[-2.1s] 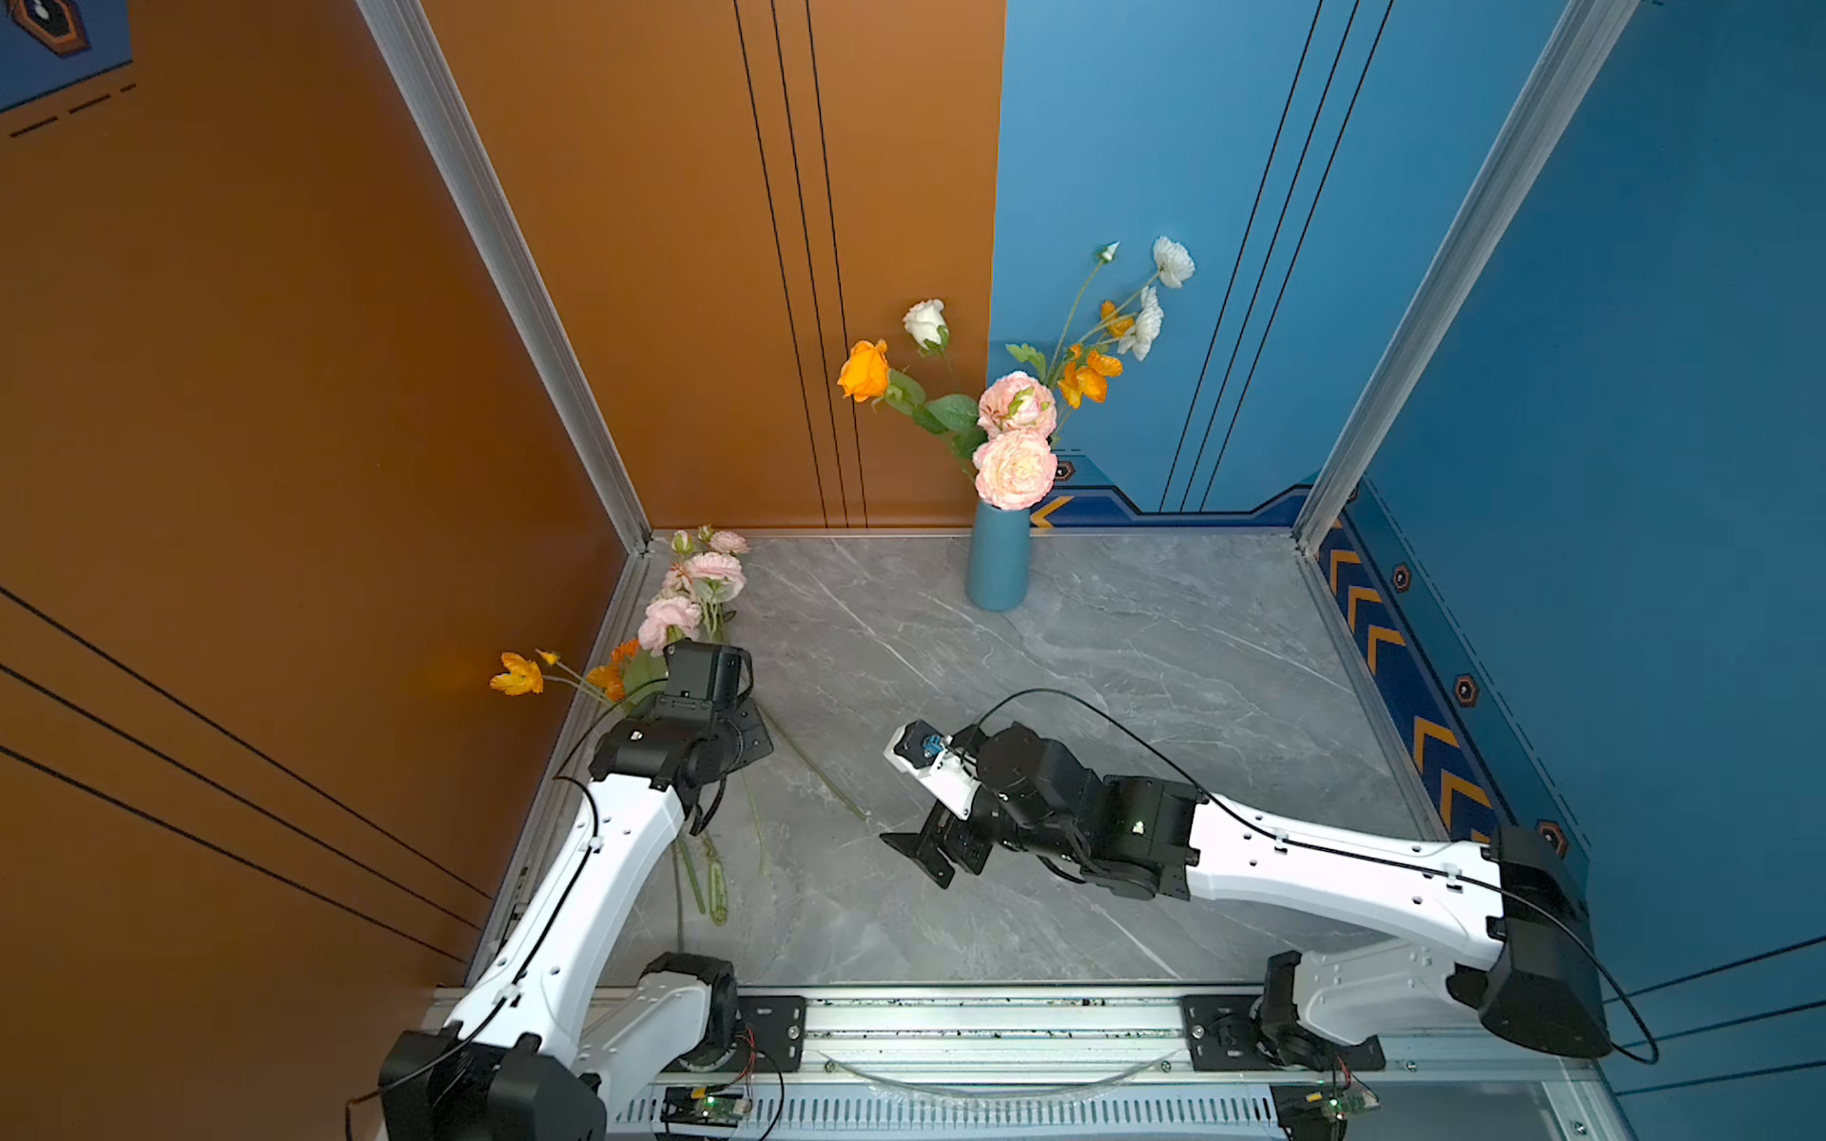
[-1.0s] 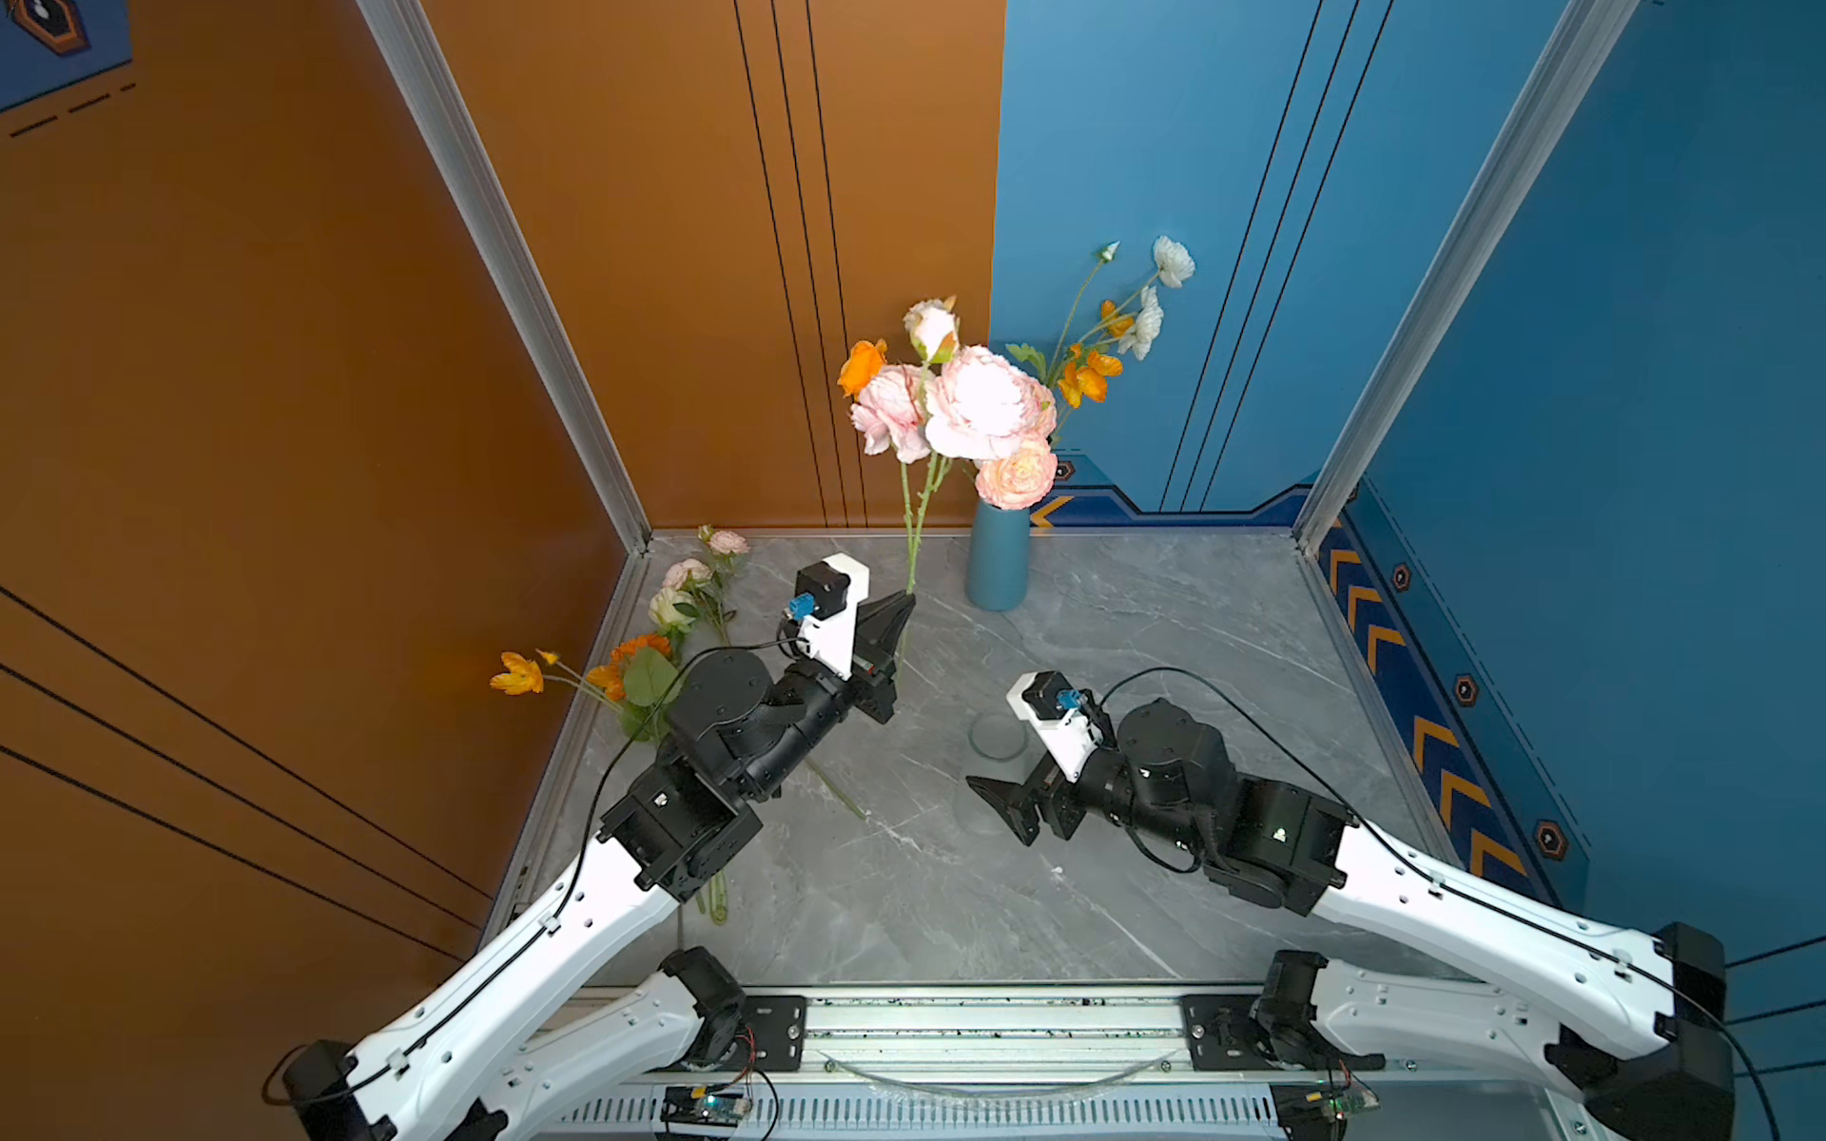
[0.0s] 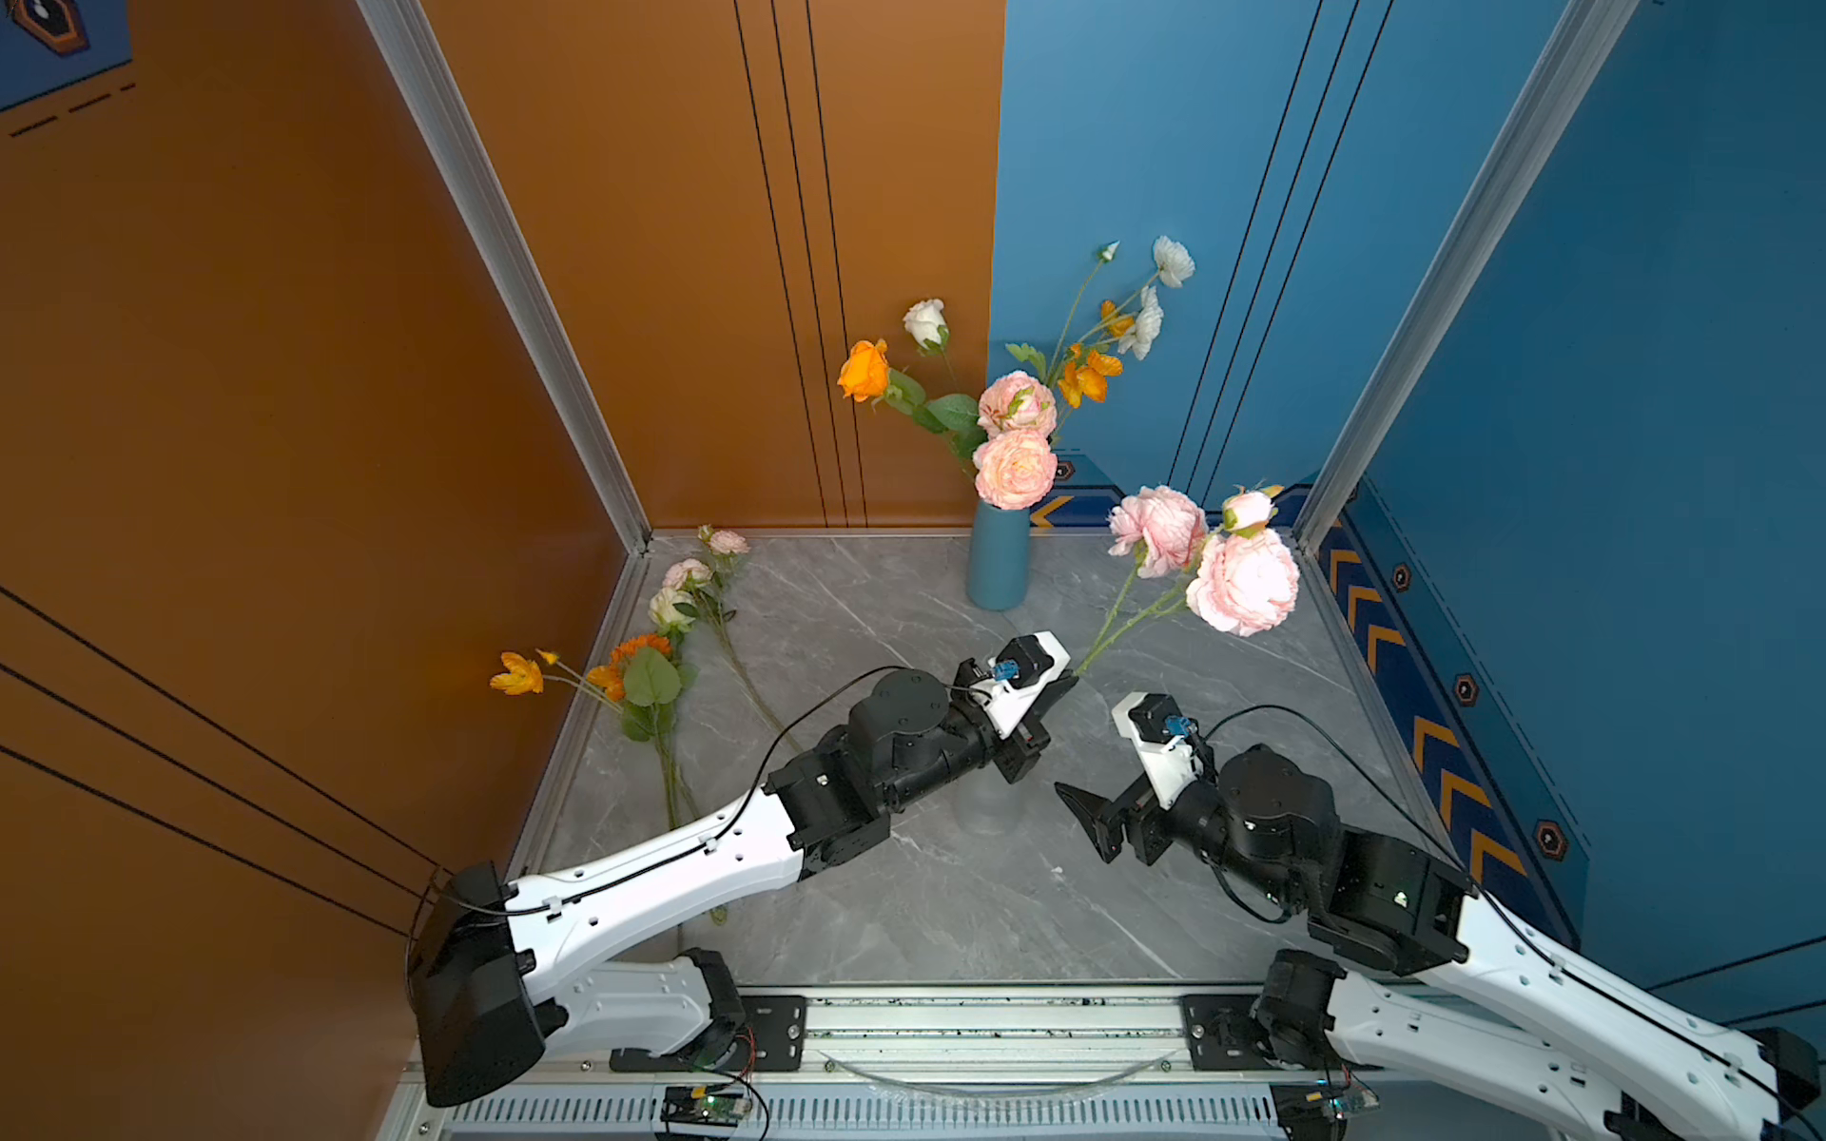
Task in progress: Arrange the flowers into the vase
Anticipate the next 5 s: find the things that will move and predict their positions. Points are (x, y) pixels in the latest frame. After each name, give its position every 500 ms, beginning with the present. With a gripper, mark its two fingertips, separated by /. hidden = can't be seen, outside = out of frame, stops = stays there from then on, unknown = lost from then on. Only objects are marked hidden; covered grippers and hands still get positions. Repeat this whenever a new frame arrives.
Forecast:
pink peony spray with bare stem: (1178, 585) (1140, 598) (1105, 616) (1079, 633) (1071, 656) stops
leafy long-stemmed pink rose spray: (736, 633) (736, 633) (736, 633) (736, 633) (736, 633) (736, 633) (736, 633) (736, 633) (736, 626) (706, 548) (691, 424)
robot's left gripper: (1070, 675)/(1073, 678) (1043, 695)/(1045, 699) (1025, 716)/(1029, 720) (1008, 702)/(1033, 725) (835, 649)/(876, 657) (749, 705)/(770, 692) (749, 700)/(767, 690) (755, 698)/(765, 692) (752, 695)/(755, 693) (734, 658)/(738, 656) (776, 587)/(780, 587)
robot's right gripper: (1058, 786)/(1121, 728) (1047, 795)/(1109, 738) (1045, 793)/(1107, 737) (1041, 794)/(1102, 737) (1023, 814)/(1079, 753) (984, 861)/(1034, 787) (952, 870)/(1000, 793) (949, 866)/(997, 788) (950, 862)/(998, 784) (948, 860)/(996, 781) (965, 839)/(1017, 765)

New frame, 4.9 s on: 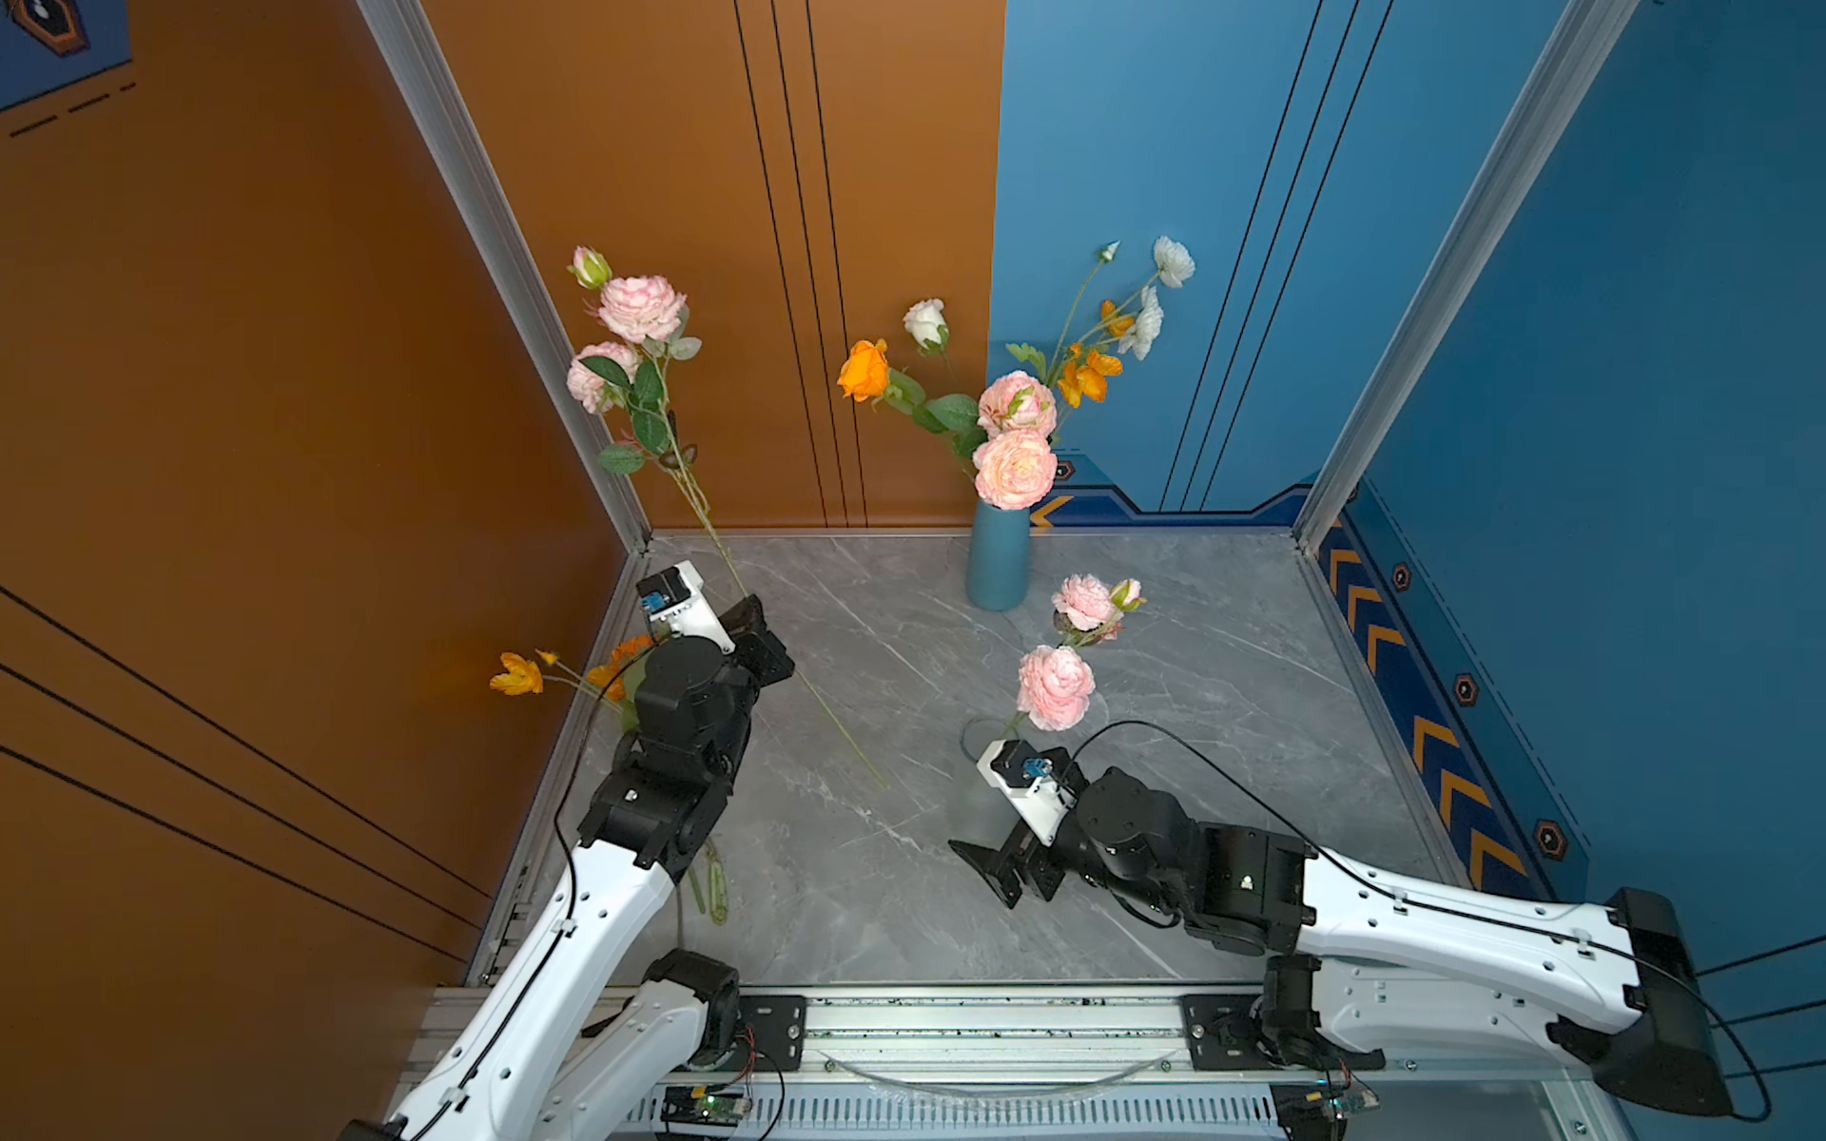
leafy long-stemmed pink rose spray: (676, 448) (730, 357) (818, 376) (908, 411) (985, 470) (1043, 503) (1074, 521) (1064, 518) (1053, 515) stops
orange sunflower: (651, 727) (651, 727) (651, 727) (651, 727) (651, 727) (651, 727) (651, 727) (651, 727) (651, 727) (651, 727) (685, 714)
yellow-orange poppy spray: (605, 736) (605, 736) (605, 736) (605, 736) (605, 736) (605, 736) (605, 736) (605, 736) (605, 736) (605, 736) (646, 721)
robot's left gripper: (754, 602)/(757, 600) (837, 571)/(840, 571) (891, 568)/(895, 568) (947, 605)/(951, 606) (966, 658)/(970, 660) (984, 686)/(992, 690) (973, 692)/(991, 701) (927, 680)/(954, 693) (713, 664)/(744, 656) (671, 789)/(713, 762) (684, 780)/(725, 752)
robot's right gripper: (953, 843)/(1004, 767) (1006, 821)/(1063, 752) (1003, 824)/(1060, 755) (1006, 821)/(1064, 754) (1006, 823)/(1062, 756) (1005, 823)/(1061, 757) (1002, 821)/(1056, 756) (989, 824)/(1042, 757) (961, 851)/(1009, 775) (906, 883)/(946, 806) (902, 882)/(942, 805)

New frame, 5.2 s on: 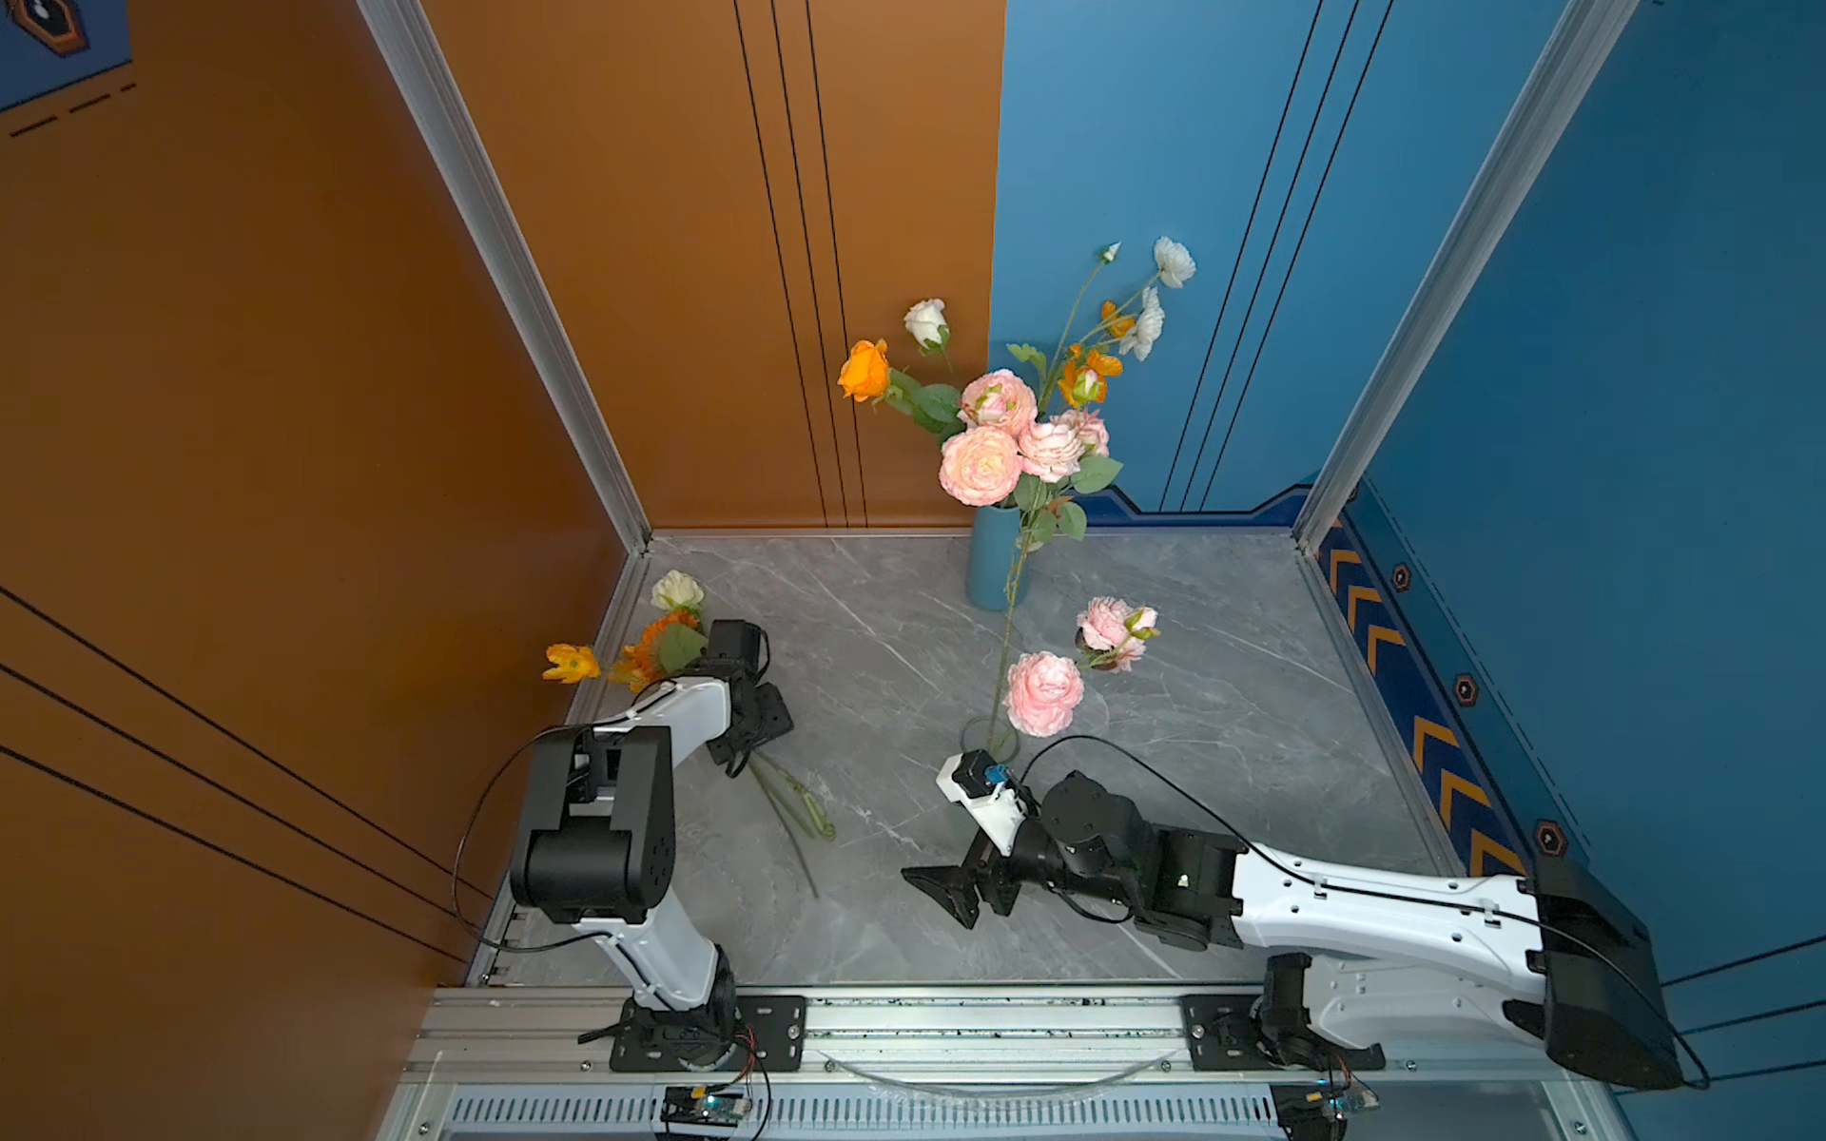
orange sunflower: (708, 705) (742, 690) (742, 690) (738, 688) (733, 685) (733, 685) (731, 686) stops
yellow-orange poppy spray: (673, 710) (708, 699) stops
robot's left gripper: (737, 744)/(779, 723) (760, 732)/(793, 716) (767, 718)/(785, 708) (756, 699)/(771, 691) (756, 701)/(772, 692) (763, 678)/(778, 669) (763, 687)/(777, 679) (754, 683)/(768, 675) (740, 688)/(754, 681) stops

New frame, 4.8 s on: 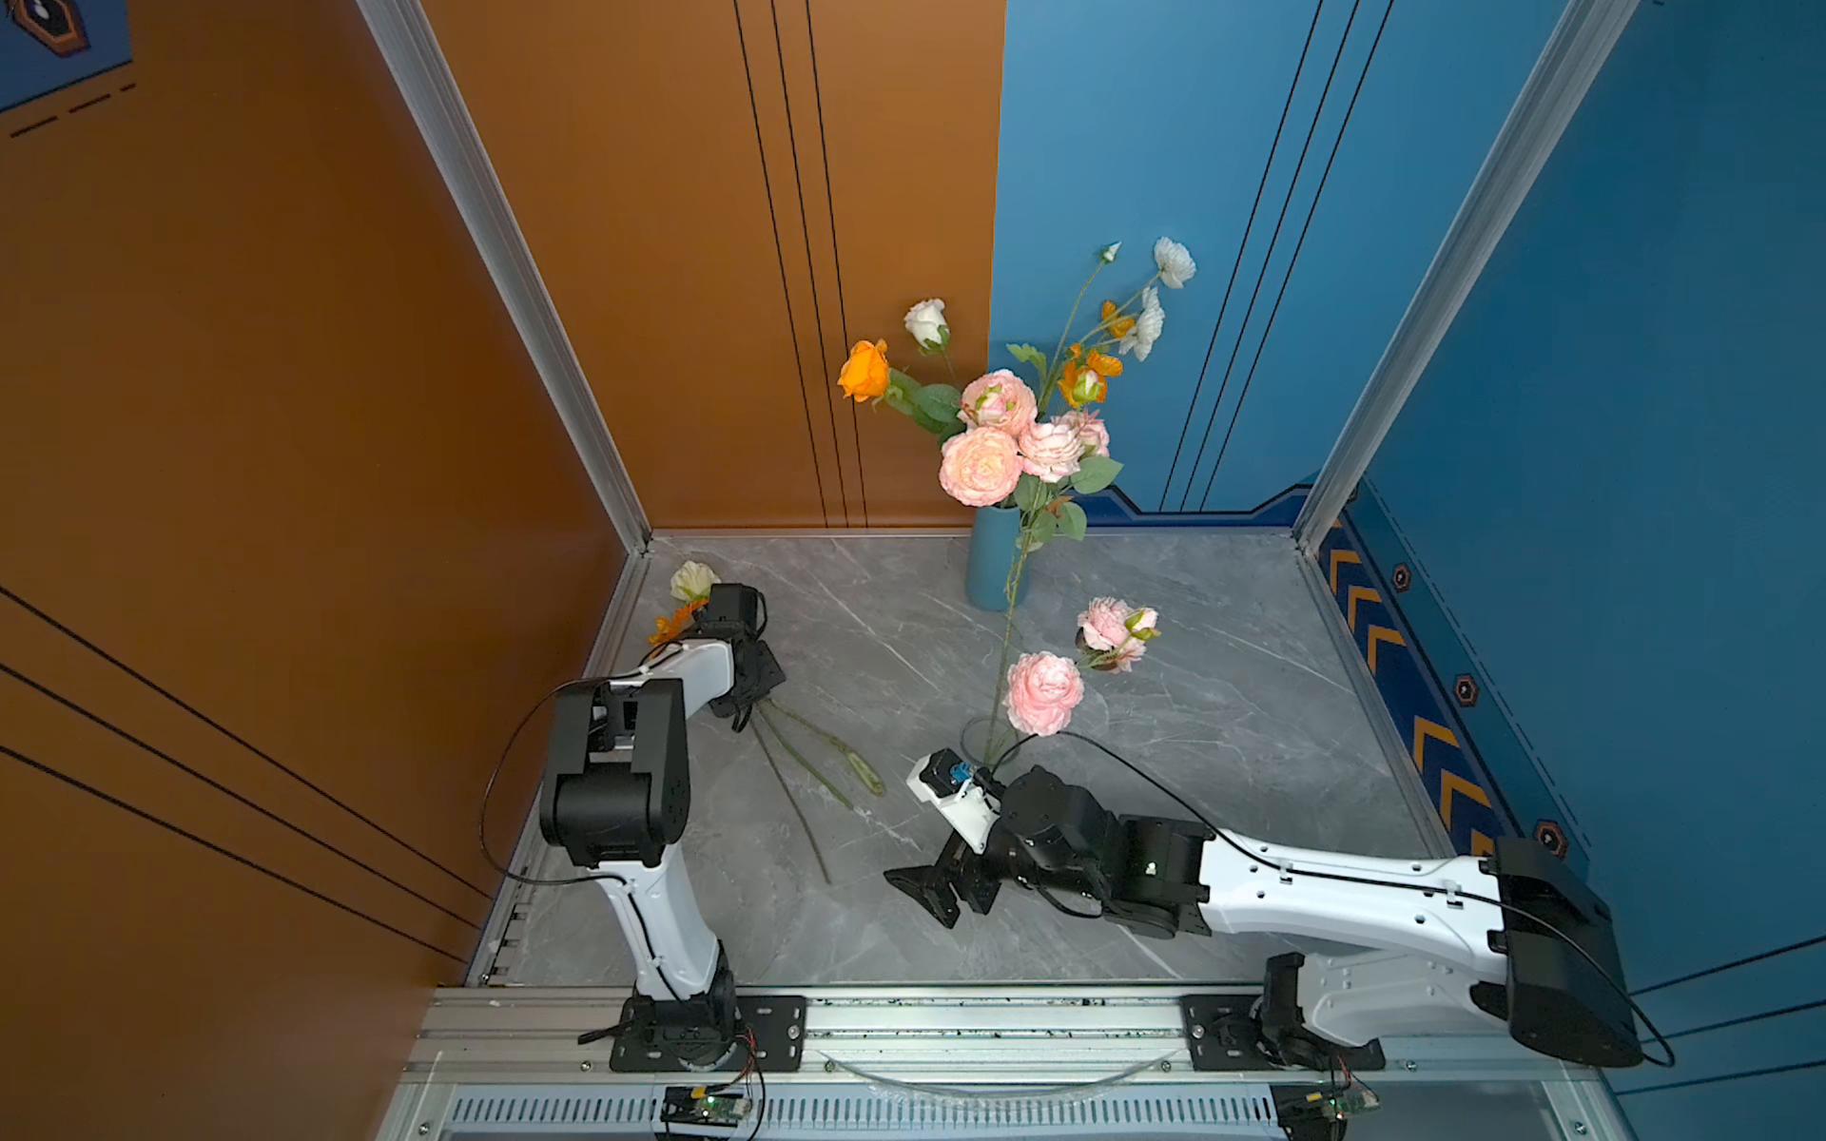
cream white rose: (739, 667) (734, 653) (797, 600) (877, 538) (941, 489) (960, 491) (1009, 552) (988, 564) (960, 572) (939, 579) (939, 579)
robot's left gripper: (749, 688)/(752, 686) (747, 682)/(750, 680) (766, 615)/(770, 615) (846, 613)/(850, 614) (959, 631)/(963, 634) (955, 613)/(959, 616) (987, 678)/(991, 681) (953, 684)/(978, 698) (808, 648)/(875, 659) (730, 721)/(760, 698) (740, 738)/(761, 724)
robot's right gripper: (888, 875)/(931, 800) (877, 878)/(920, 800) (878, 881)/(919, 799) (920, 856)/(964, 769) (1005, 835)/(1059, 763) (1010, 833)/(1065, 764) (1004, 832)/(1058, 763) (998, 827)/(1050, 760) (999, 839)/(1049, 772) (970, 874)/(1015, 800) (927, 891)/(970, 815)

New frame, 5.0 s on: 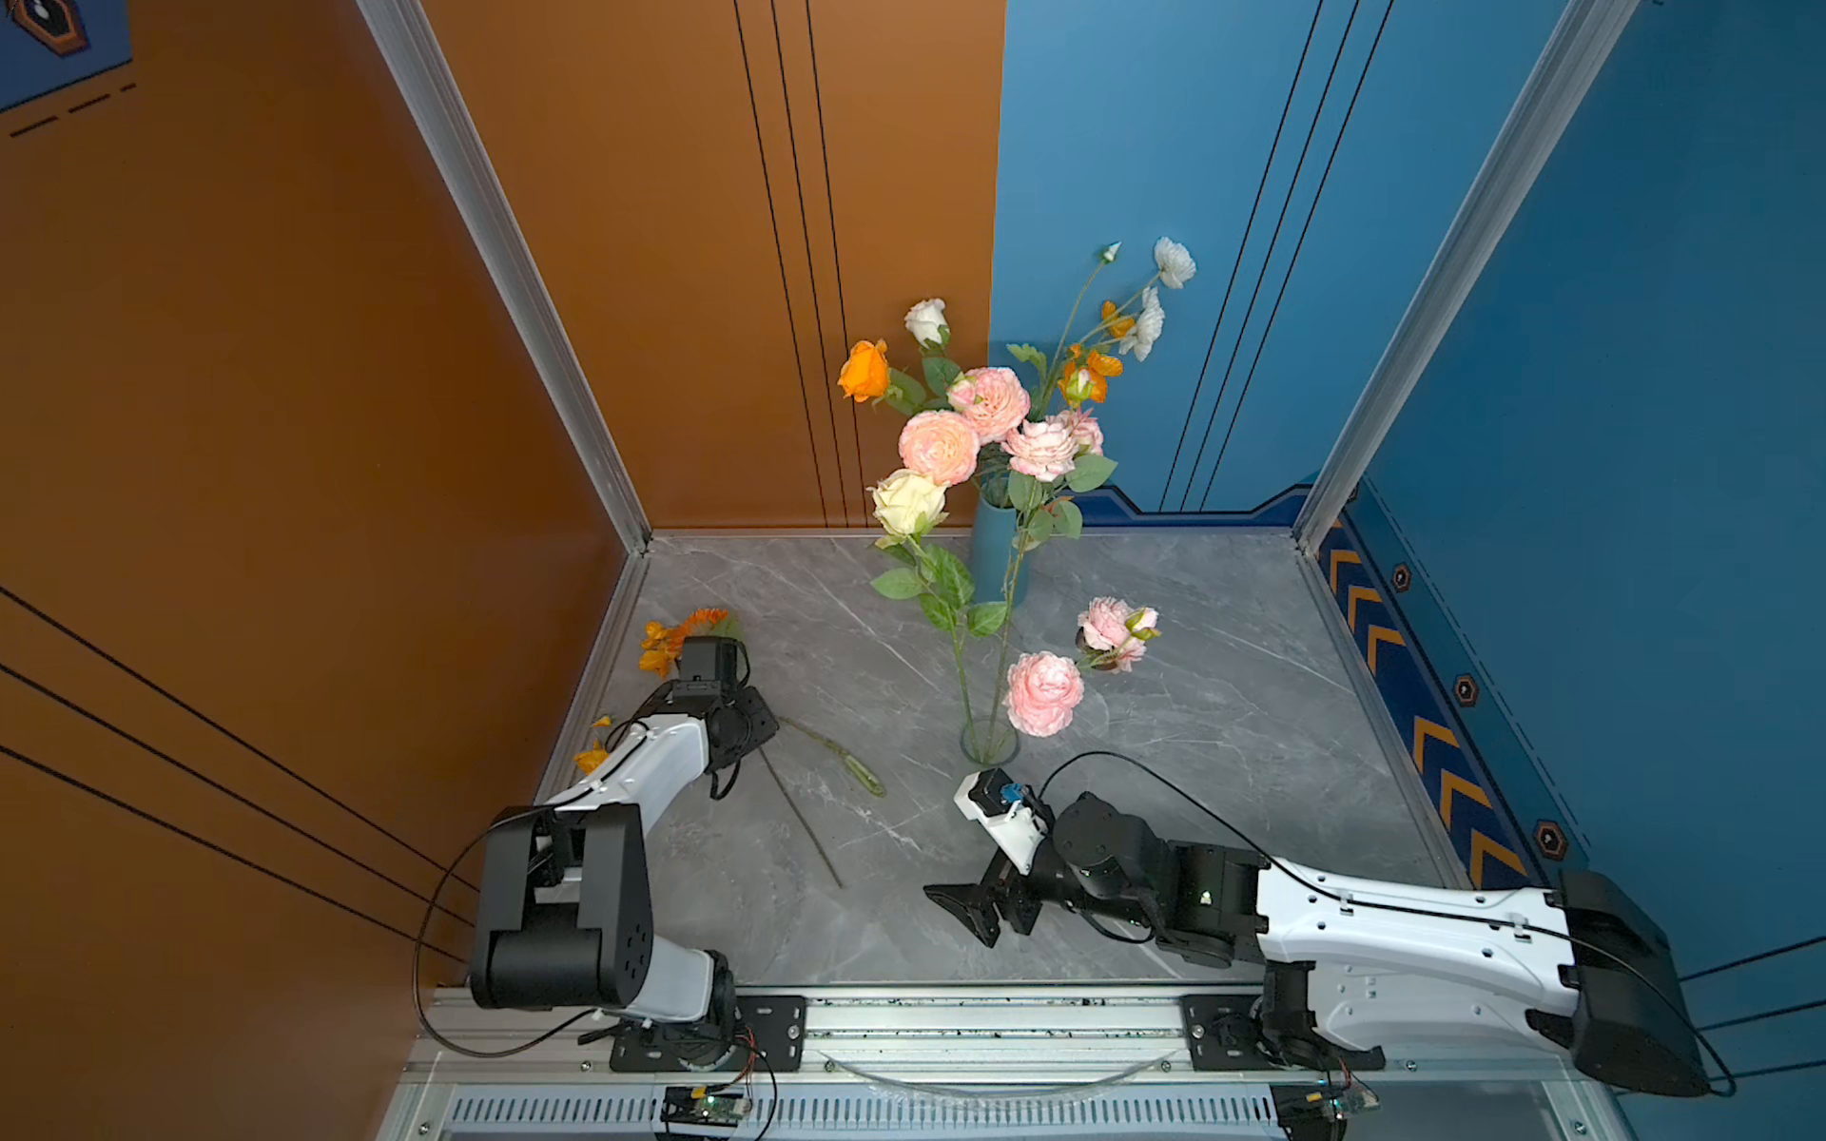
orange sunflower: (736, 696) (736, 696) (727, 699) (725, 665) (708, 570) (734, 526) (773, 500) (861, 514) (900, 573) (899, 620) (856, 645)
robot's left gripper: (740, 738)/(761, 724) (741, 743)/(758, 733) (748, 728)/(752, 726) (736, 701)/(738, 700) (740, 636)/(743, 635) (815, 587)/(817, 588) (856, 556)/(859, 557) (921, 575)/(924, 577) (952, 640)/(955, 642) (952, 682)/(959, 685) (925, 687)/(968, 706)
robot's right gripper: (927, 891)/(970, 815) (915, 891)/(957, 814) (918, 882)/(960, 807) (919, 877)/(962, 803) (921, 868)/(964, 794) (978, 864)/(1026, 795) (1006, 850)/(1059, 788) (1010, 842)/(1065, 782) (1003, 841)/(1056, 782) stops

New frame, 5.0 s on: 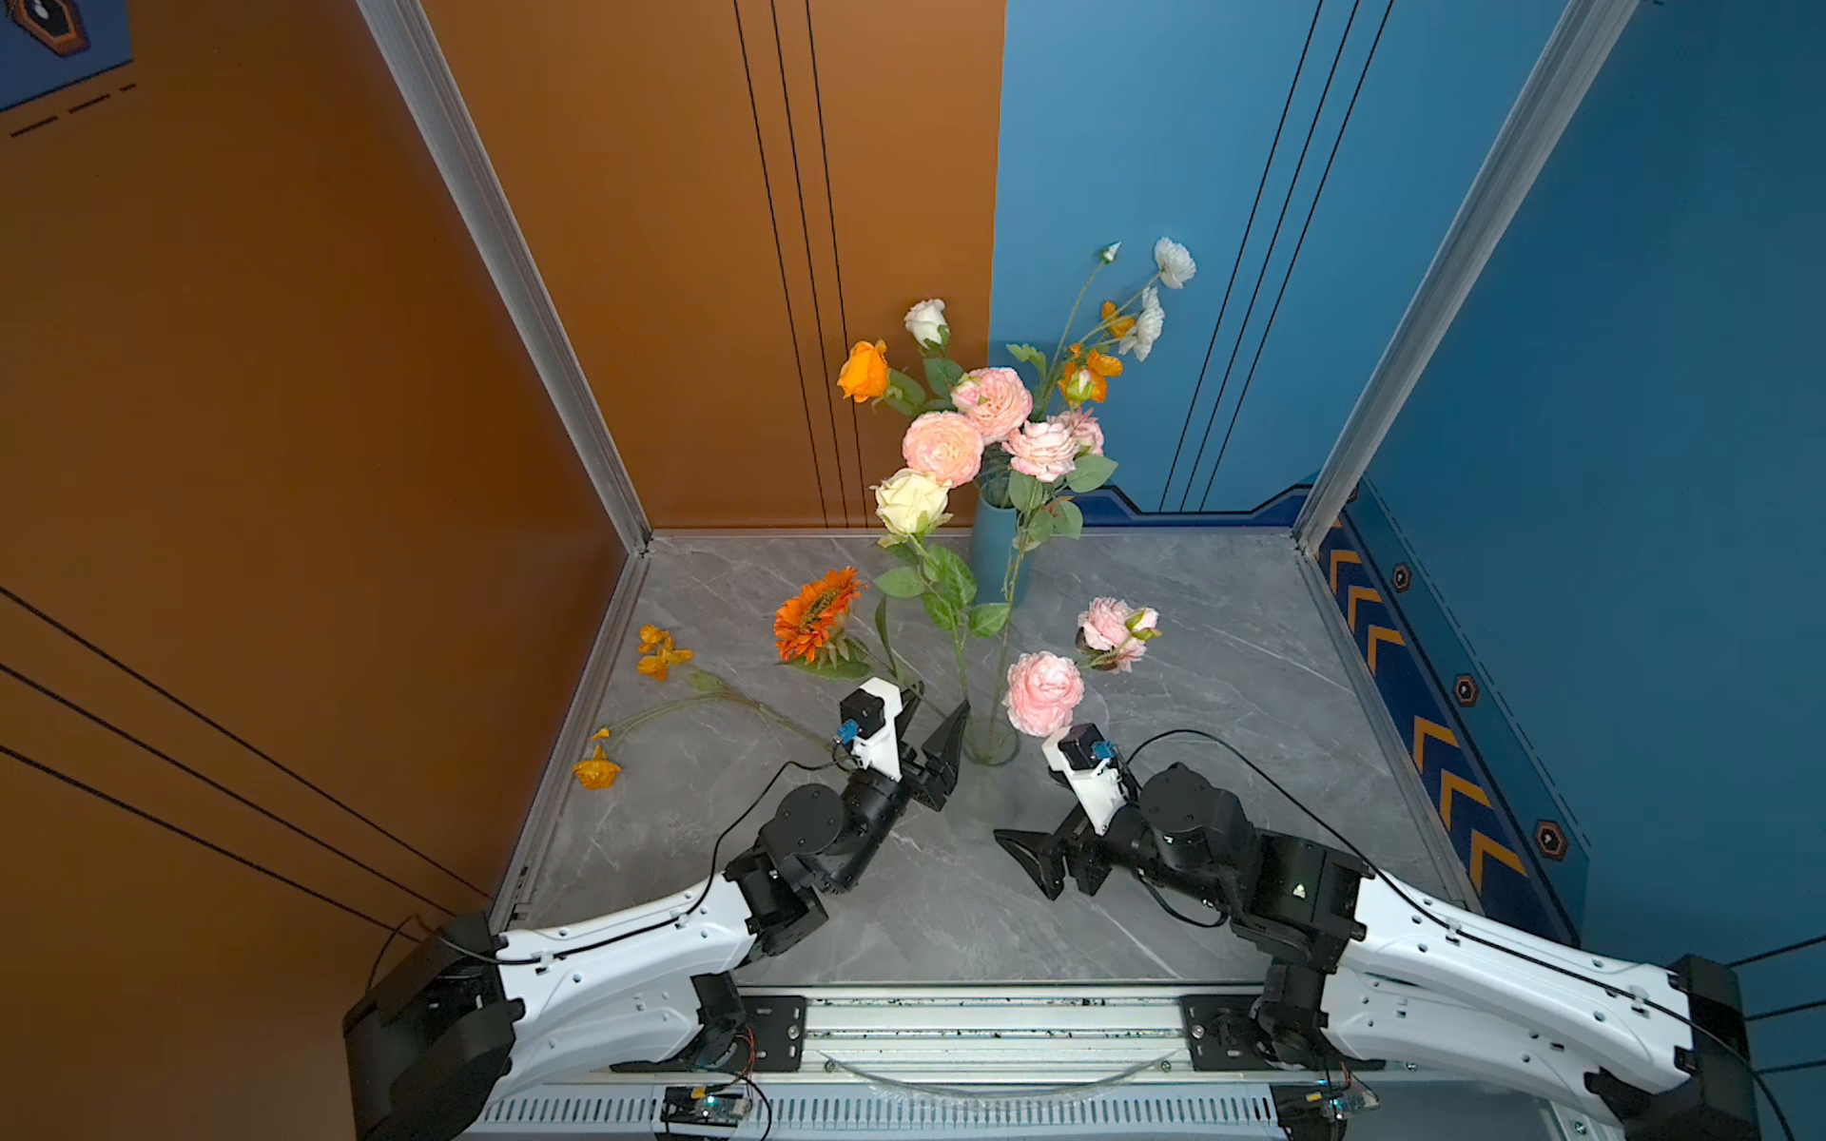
yellow-orange poppy spray: (702, 710) (702, 710) (702, 710) (702, 710) (704, 706) (708, 696) (636, 584) (568, 523) (504, 463) (483, 393) (666, 376)
robot's left gripper: (925, 687)/(968, 706) (890, 708)/(948, 735) (780, 737)/(824, 724) (761, 740)/(778, 707) (773, 722)/(780, 703) (788, 706)/(789, 704) (762, 630)/(764, 627) (714, 618)/(718, 616) (701, 573)/(706, 573) (741, 560)/(746, 562) (870, 551)/(873, 555)
robot's right gripper: (997, 834)/(1049, 774) (993, 836)/(1044, 775) (1001, 858)/(1052, 799) (949, 874)/(1001, 817) (934, 859)/(989, 807) (937, 854)/(992, 803) (941, 851)/(996, 801) (951, 840)/(1006, 788) (967, 836)/(1023, 784) (998, 829)/(1057, 778) (1007, 832)/(1067, 782)

